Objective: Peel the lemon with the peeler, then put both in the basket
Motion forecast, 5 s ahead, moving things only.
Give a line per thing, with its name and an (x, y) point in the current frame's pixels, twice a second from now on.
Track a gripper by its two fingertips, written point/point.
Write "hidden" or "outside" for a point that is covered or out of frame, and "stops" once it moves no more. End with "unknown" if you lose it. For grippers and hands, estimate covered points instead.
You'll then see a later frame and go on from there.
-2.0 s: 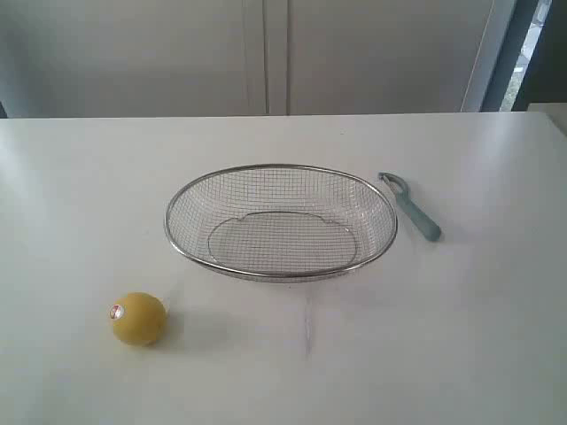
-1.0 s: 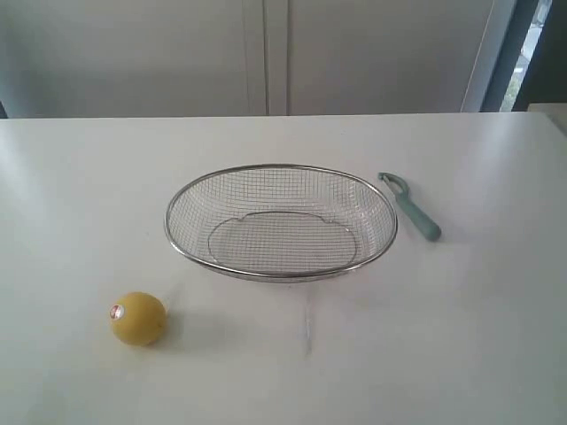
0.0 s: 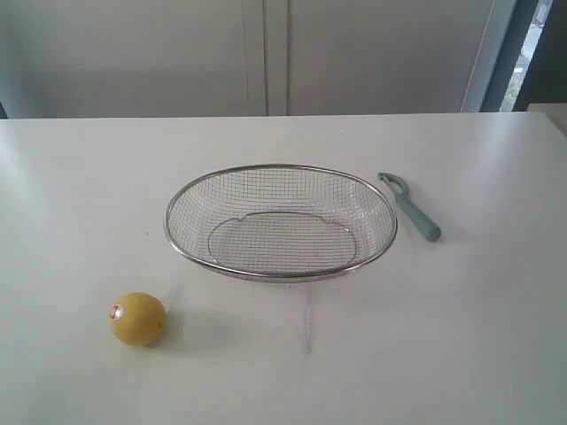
robot's right gripper: outside outside outside outside outside outside outside outside (556, 257)/(557, 257) (497, 243)/(497, 243) (479, 214)/(480, 214)

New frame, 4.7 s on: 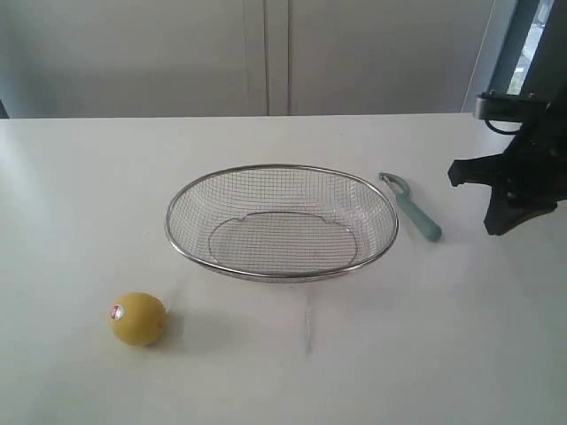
robot's right gripper: (489, 232)/(489, 232) (474, 201)/(474, 201) (461, 179)/(461, 179) (454, 165)/(454, 165) (441, 182)/(441, 182) (428, 183)/(446, 181) (413, 189)/(435, 185) (410, 199)/(432, 191) (413, 196)/(437, 188) (411, 197)/(436, 189) (408, 216)/(433, 209)

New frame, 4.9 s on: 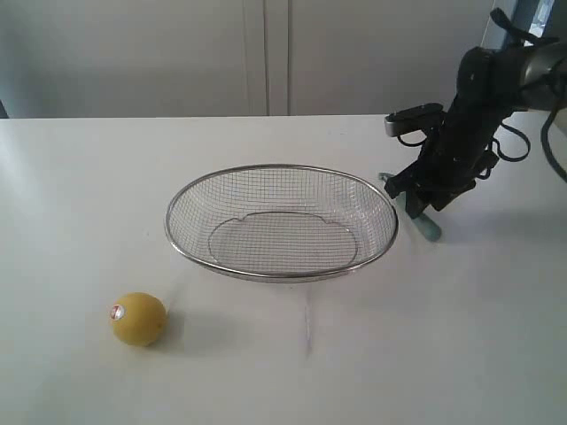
teal peeler: (411, 206) (410, 206) (410, 206) (413, 207) (422, 186) (429, 157) (429, 147) (422, 149) (441, 132) (470, 91) (474, 160)
robot's right gripper: (409, 215)/(433, 208) (407, 225)/(431, 218) (401, 230)/(423, 223) (411, 228)/(427, 224) (418, 205)/(435, 201) (425, 180)/(443, 175) (430, 160)/(449, 155) (415, 171)/(434, 169) (433, 157)/(454, 155) (458, 123)/(483, 122) (458, 187)/(482, 186)

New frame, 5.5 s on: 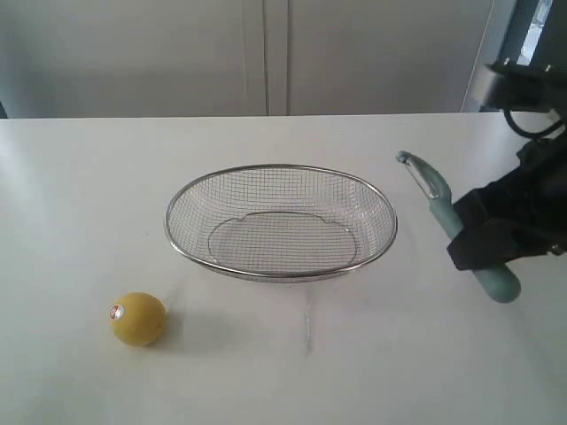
teal peeler: (459, 227) (458, 255) stops
robot's left gripper: outside outside outside outside outside outside outside outside outside (19, 251)/(22, 252) (74, 286)/(76, 288)
robot's right gripper: (452, 257)/(475, 254) (451, 286)/(474, 283) stops

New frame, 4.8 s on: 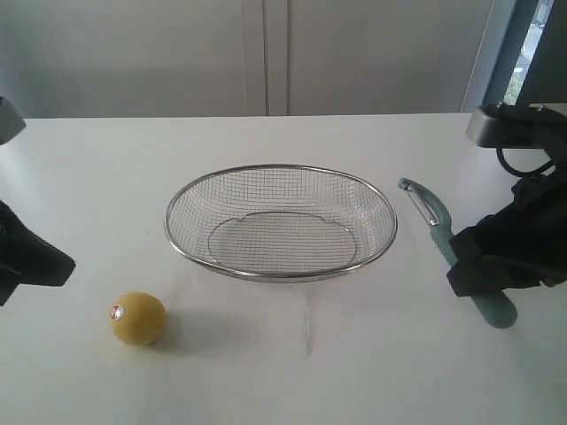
robot's left gripper: (62, 268)/(64, 270) (84, 293)/(85, 297) (119, 252)/(105, 295) (132, 229)/(108, 318) (141, 265)/(114, 347) (149, 280)/(120, 360) (154, 290)/(130, 366) (157, 298)/(138, 371) (161, 295)/(146, 367) (160, 302)/(150, 353) (160, 301)/(150, 352)

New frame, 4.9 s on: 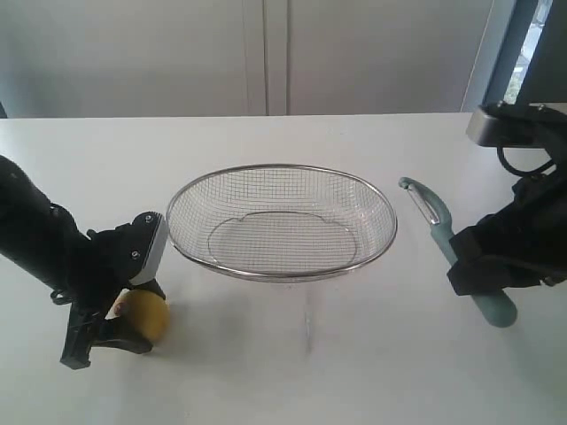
yellow lemon with sticker: (142, 317) (138, 297) (176, 261) (207, 216) (208, 216) (210, 202) (212, 192) (214, 186) (214, 182) (210, 184) (207, 182)
teal peeler: (458, 252) (458, 252) (458, 252) (458, 252) (458, 252) (440, 206) (404, 186) (337, 206) (276, 232) (257, 238) (252, 237)
robot's left gripper: (160, 303)/(149, 354) (158, 283)/(148, 336) (195, 248)/(192, 302) (237, 210)/(232, 252) (237, 208)/(232, 251) (240, 196)/(237, 236) (242, 187)/(239, 226) (243, 178)/(241, 217) (243, 173)/(242, 214) (233, 172)/(240, 217) (225, 169)/(237, 211)
robot's right gripper: (451, 284)/(474, 281) (451, 284)/(474, 281) (451, 284)/(474, 281) (451, 284)/(474, 281) (451, 284)/(474, 281) (446, 263)/(469, 260) (401, 212)/(422, 216) (324, 235)/(342, 240) (262, 265)/(283, 266) (242, 273)/(264, 276) (237, 270)/(259, 274)

